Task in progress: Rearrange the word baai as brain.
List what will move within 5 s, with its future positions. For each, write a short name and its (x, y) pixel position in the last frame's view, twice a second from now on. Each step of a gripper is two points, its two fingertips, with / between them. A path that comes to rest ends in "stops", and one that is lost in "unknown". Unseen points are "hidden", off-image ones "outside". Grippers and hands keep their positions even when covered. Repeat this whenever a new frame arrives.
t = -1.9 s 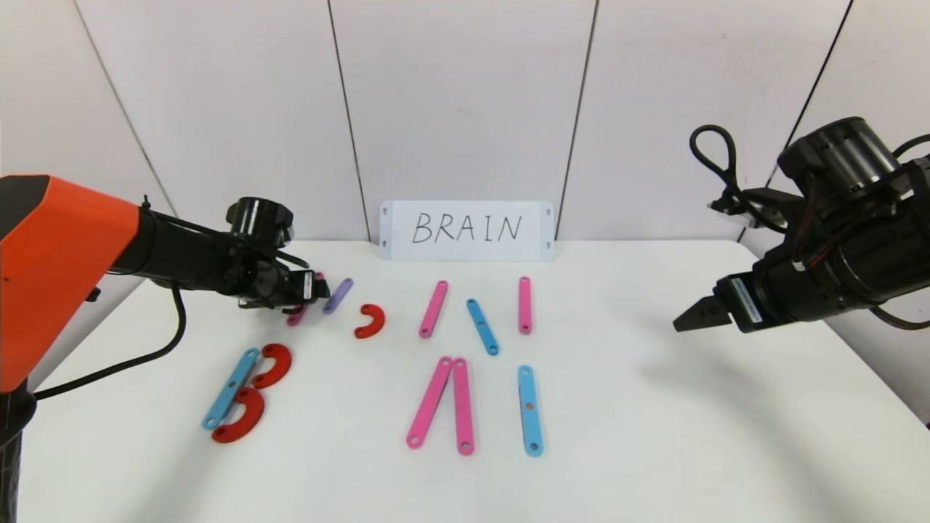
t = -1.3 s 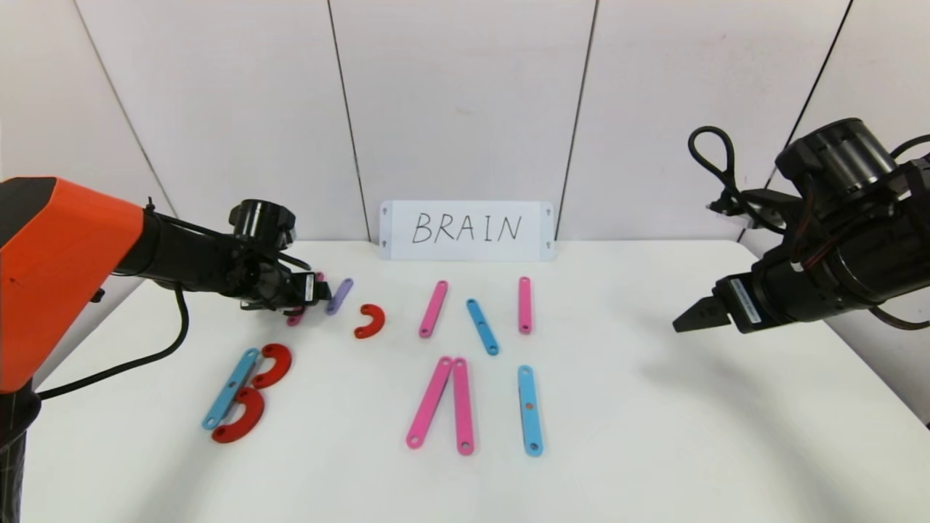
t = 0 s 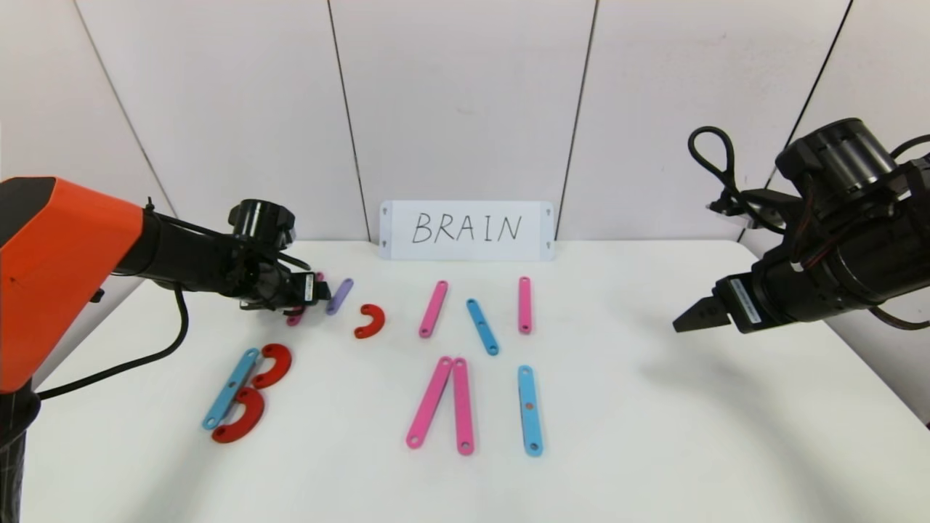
long pink strip: (305, 298) (303, 299) (302, 299) (305, 291) (302, 297) (285, 331) (280, 356) (280, 375) (292, 389) (299, 398) (307, 396)
robot's left gripper: (273, 300)/(326, 296) (287, 298)/(311, 297) (296, 298)/(303, 297) (298, 288)/(305, 288) (302, 289)/(310, 288) (283, 325)/(291, 324) (260, 369)/(270, 368) (265, 380)/(275, 379) (284, 390)/(293, 390) (287, 400)/(296, 399) (299, 396)/(308, 396)

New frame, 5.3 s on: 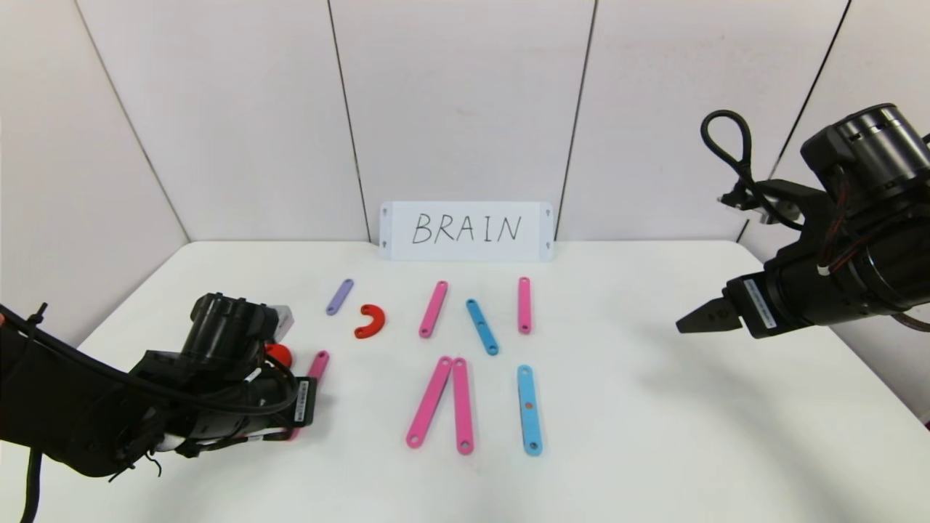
robot's left gripper: (298, 399)/(307, 399) (295, 402)/(304, 402) (285, 403)/(325, 404) (294, 390)/(357, 394) (293, 384)/(356, 388) (297, 346)/(360, 348) (324, 315)/(383, 316) (338, 313)/(395, 314) (343, 317)/(398, 320) (347, 323)/(402, 327) (344, 324)/(399, 330)

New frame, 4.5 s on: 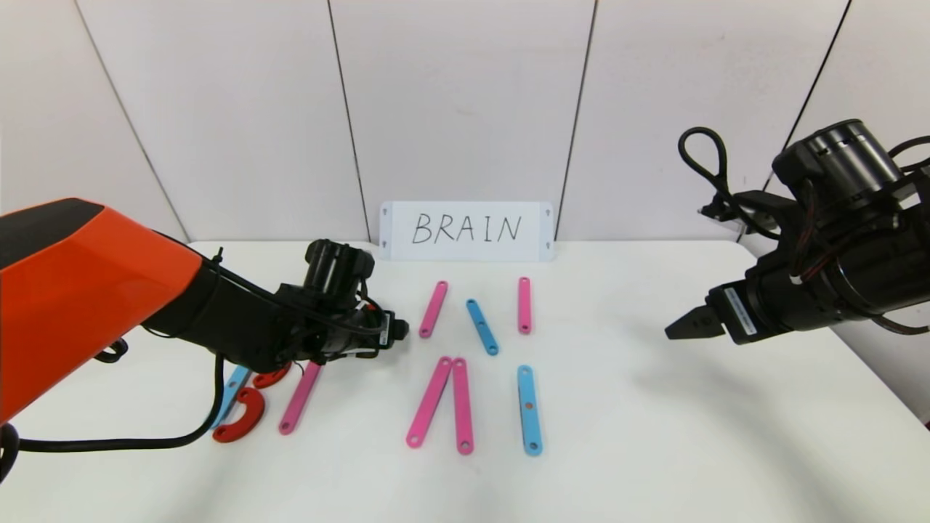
robot's left gripper: (347, 323)/(402, 327) (343, 324)/(398, 330) (347, 326)/(402, 332) (346, 324)/(401, 330) (345, 321)/(400, 327) (346, 321)/(401, 326) (347, 322)/(400, 327) (371, 325)/(375, 326) (370, 325)/(375, 325) (370, 334)/(375, 335) (370, 355)/(375, 356)

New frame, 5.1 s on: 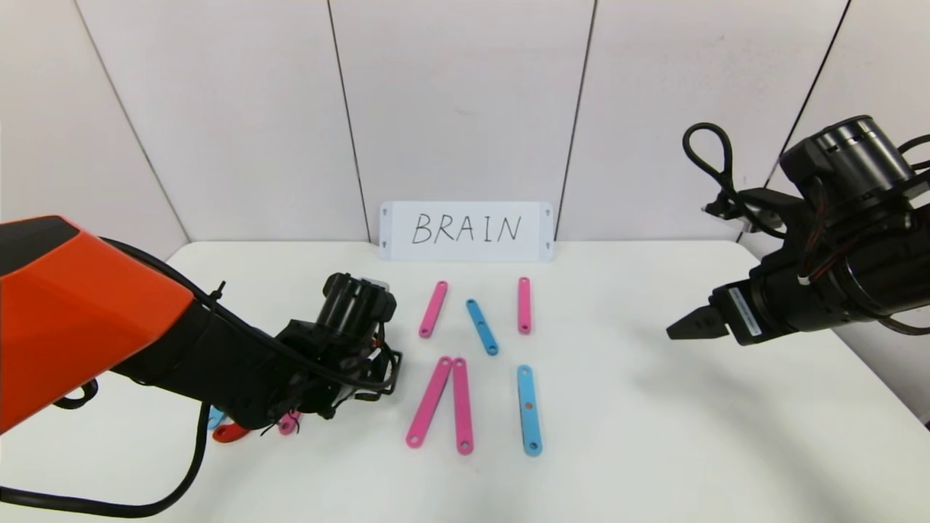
robot's left gripper: (369, 357)/(375, 358) (365, 351)/(370, 352) (359, 341)/(365, 343) (354, 351)/(360, 353) (348, 359)/(354, 361) (344, 365)/(350, 366) (341, 367)/(346, 369) (342, 369)/(348, 371) (342, 371)/(349, 373) (326, 365)/(366, 377) (328, 350)/(391, 371)

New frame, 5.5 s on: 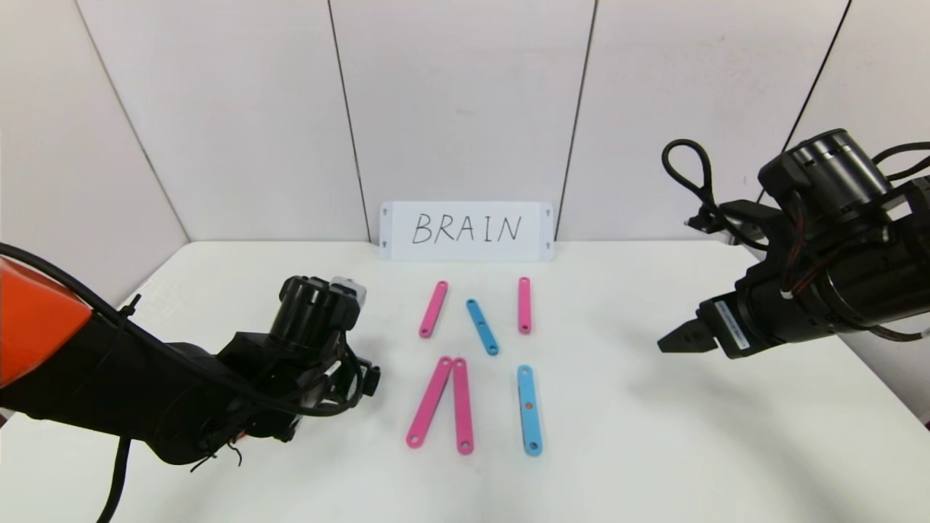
robot's left gripper: (309, 346)/(372, 369) (300, 348)/(362, 373) (294, 344)/(356, 368) (294, 345)/(356, 370) (289, 344)/(350, 369) (305, 322)/(367, 342) (310, 289)/(370, 302) (300, 283)/(359, 290) (305, 287)/(362, 286) (312, 292)/(367, 292) (313, 295)/(368, 295)

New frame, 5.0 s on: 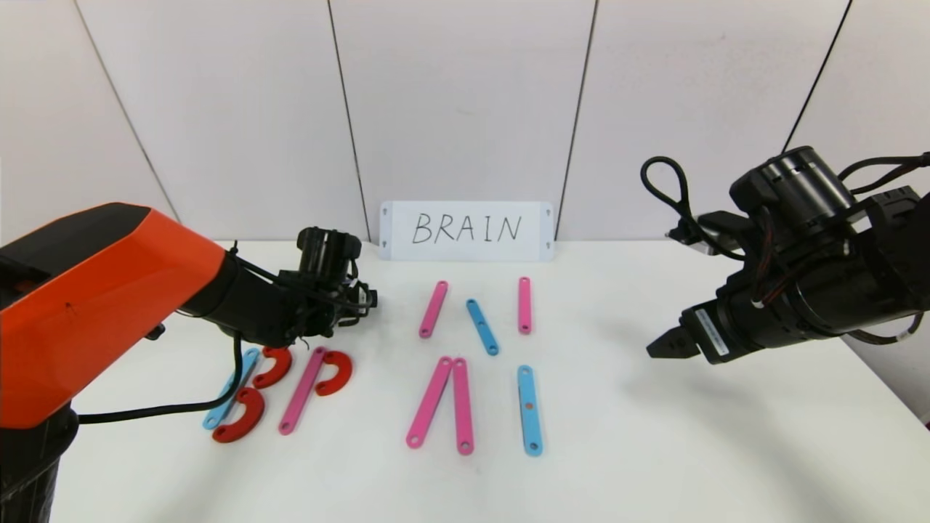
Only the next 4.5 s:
robot's left gripper: (313, 295)/(368, 295) (315, 299)/(369, 298) (314, 297)/(368, 295) (310, 295)/(364, 292) (313, 296)/(367, 292) (313, 297)/(367, 293) (321, 301)/(359, 298) (336, 299)/(343, 299) stops

